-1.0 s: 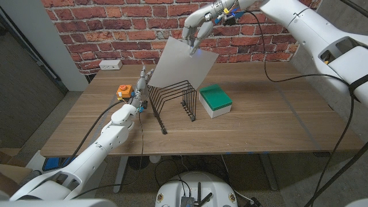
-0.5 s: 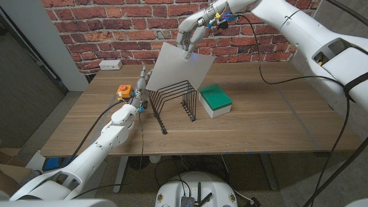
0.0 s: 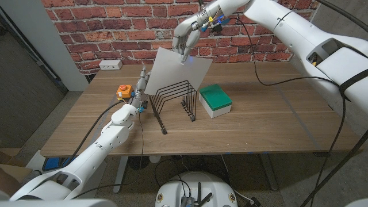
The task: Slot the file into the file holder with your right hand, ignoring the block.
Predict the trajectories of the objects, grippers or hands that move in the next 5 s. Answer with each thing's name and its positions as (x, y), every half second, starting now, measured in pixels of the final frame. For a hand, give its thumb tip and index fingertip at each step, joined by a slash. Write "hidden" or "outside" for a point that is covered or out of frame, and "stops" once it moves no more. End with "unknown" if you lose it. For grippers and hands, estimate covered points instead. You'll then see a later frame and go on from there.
white paper file: (177, 74) (174, 78) (174, 79) (174, 81) (173, 82) (172, 84) (172, 85) (171, 85) (171, 87) (171, 88) (172, 89)
right robot hand: (182, 63)/(180, 59) (178, 67)/(175, 64) (178, 69)/(175, 66) (178, 71)/(174, 68) (176, 73)/(173, 70) (175, 74)/(172, 72) (175, 75)/(172, 72) (174, 76)/(171, 73) (173, 77)/(169, 75) stops

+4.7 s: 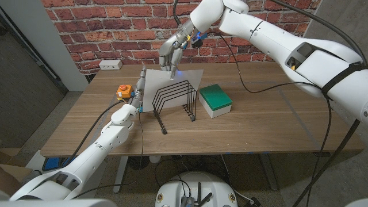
right robot hand: (172, 79)/(168, 75) (174, 78)/(166, 76) (174, 78)/(163, 75) (174, 78)/(160, 73) (174, 78)/(157, 71) (174, 78)/(155, 70) (175, 77)/(156, 68) (176, 74)/(160, 63) (177, 71)/(164, 59) (181, 66)/(171, 53) (189, 62)/(183, 51)

